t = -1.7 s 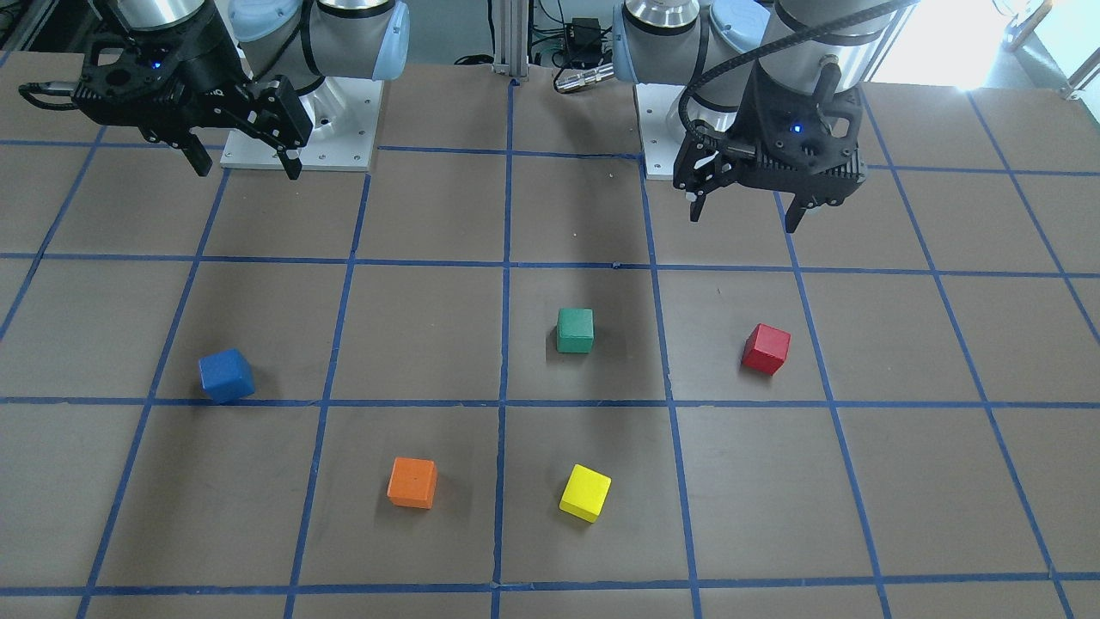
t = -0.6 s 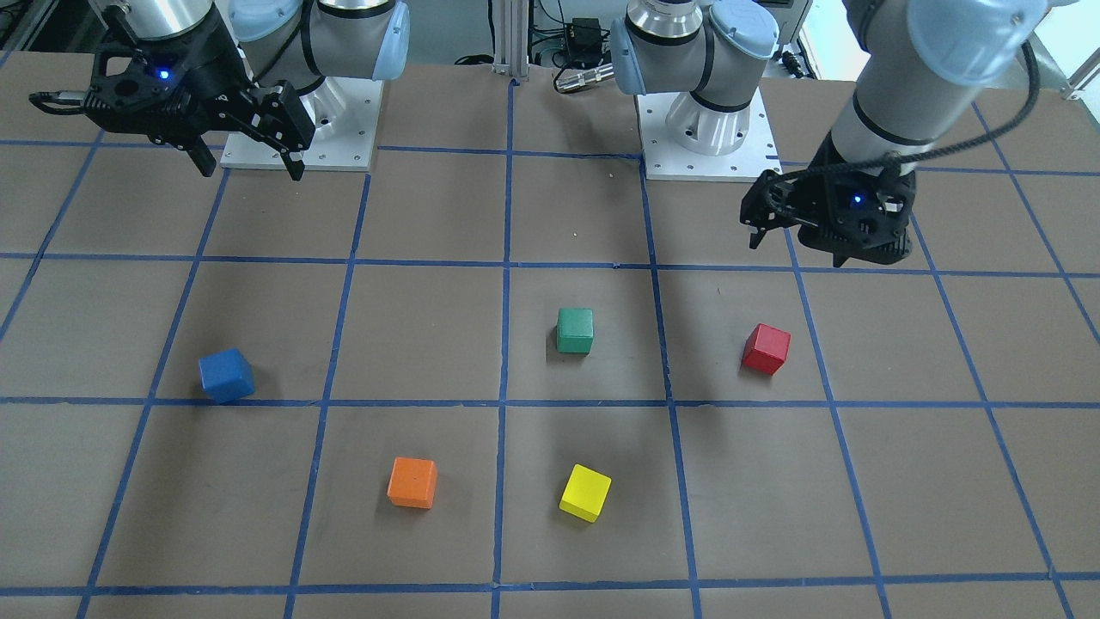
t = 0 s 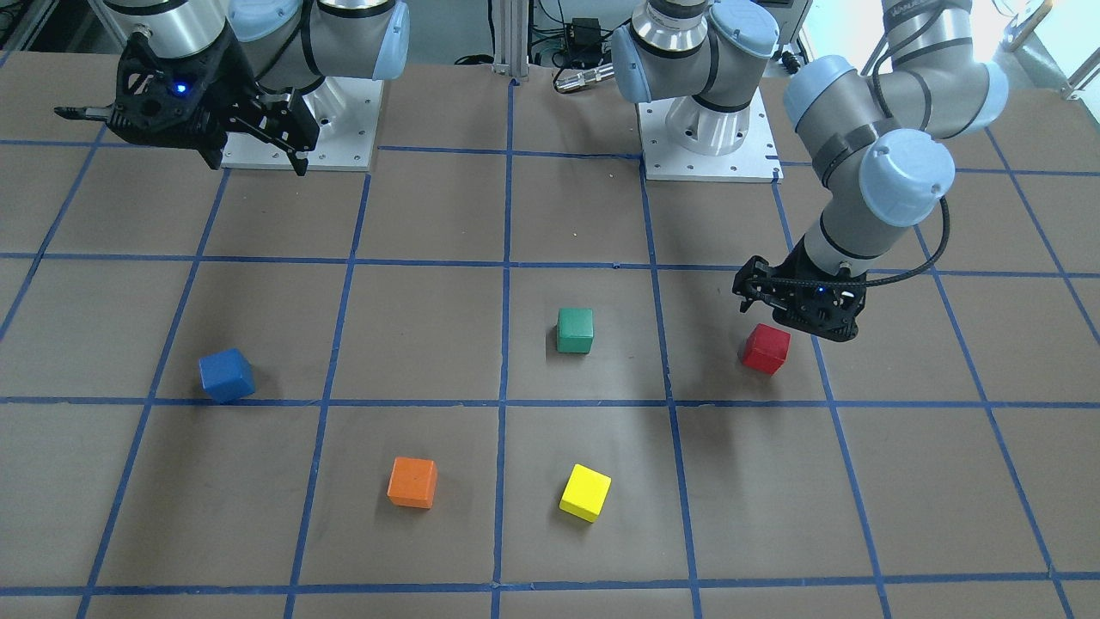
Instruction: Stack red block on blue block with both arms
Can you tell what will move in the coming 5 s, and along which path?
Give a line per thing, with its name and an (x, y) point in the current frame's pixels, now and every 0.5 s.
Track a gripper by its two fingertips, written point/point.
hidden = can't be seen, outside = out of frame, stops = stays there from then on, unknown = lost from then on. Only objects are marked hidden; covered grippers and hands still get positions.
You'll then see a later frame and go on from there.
red block: (767, 349) (767, 349) (767, 349) (760, 355) (751, 363) (669, 371) (575, 379) (513, 388) (500, 401) stops
robot's left gripper: (801, 329)/(741, 311) (790, 345)/(733, 327) (796, 357)/(740, 341) (786, 359)/(742, 347) (769, 368)/(735, 359) (679, 377)/(641, 372) (564, 369)/(527, 365) (524, 394)/(488, 390) (525, 402)/(480, 394) (601, 380)/(533, 366) (732, 295)/(657, 278)
robot's right gripper: (301, 171)/(222, 164) (306, 169)/(228, 163) (306, 169)/(228, 164) (305, 170)/(227, 164) (305, 170)/(227, 164) (305, 170)/(227, 164) (305, 170)/(227, 164) (305, 170)/(227, 164) (303, 172)/(225, 167) (306, 180)/(229, 175) (317, 250)/(239, 244)

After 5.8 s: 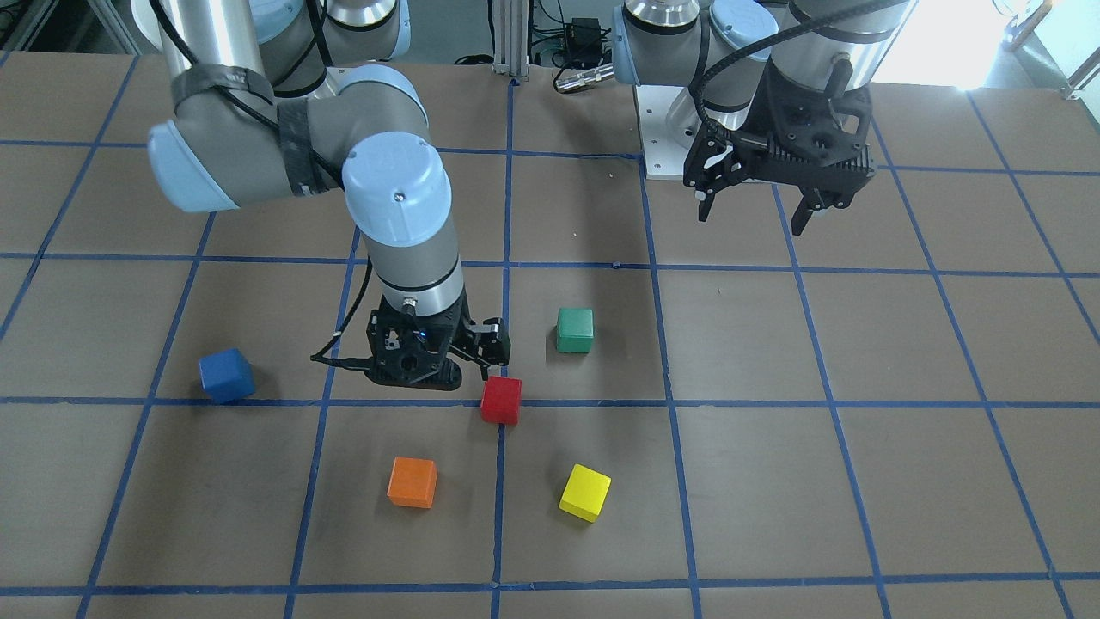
red block: (500, 401) (500, 401) (500, 401) (474, 391) (423, 371) (372, 352) (311, 343) (239, 344) (209, 349) (213, 356) (209, 359)
robot's right gripper: (480, 371)/(411, 365) (511, 390)/(447, 387) (528, 394)/(466, 392) (523, 395)/(472, 392) (509, 387)/(472, 385) (409, 347)/(368, 342) (282, 319)/(237, 320) (233, 322)/(189, 331) (229, 338)/(187, 350) stops

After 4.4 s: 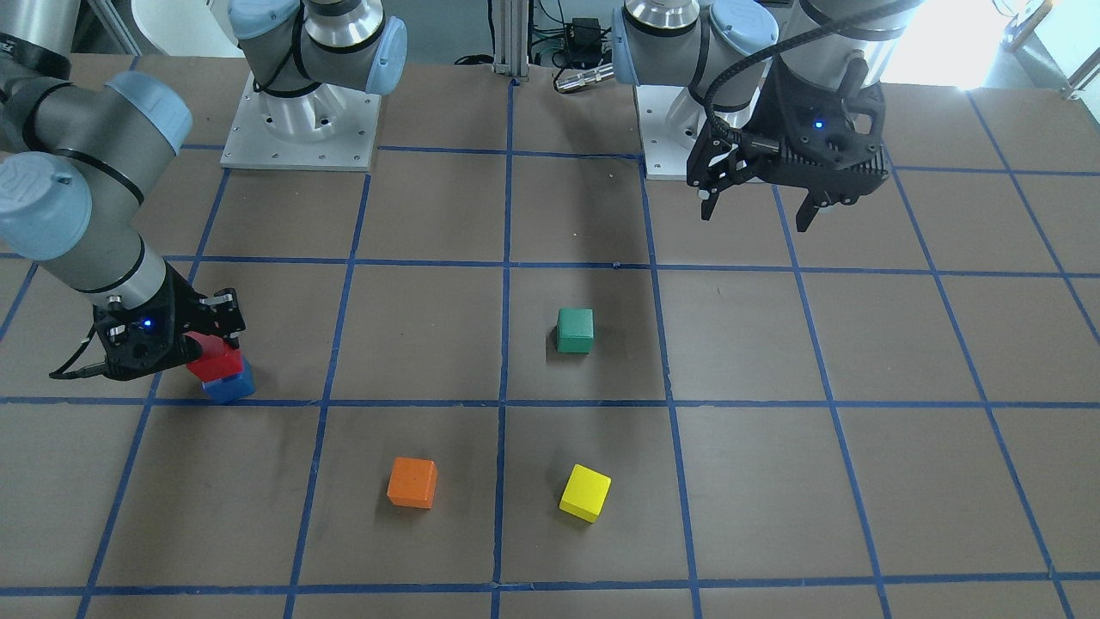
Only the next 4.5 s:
robot's right gripper: (232, 344)/(192, 356) (226, 346)/(186, 357) (229, 346)/(189, 357) (230, 347)/(191, 358) (236, 344)/(182, 359) (223, 324)/(152, 341) (207, 237)/(126, 242) (289, 207)/(208, 206) (313, 207)/(232, 204) (312, 207)/(231, 199)

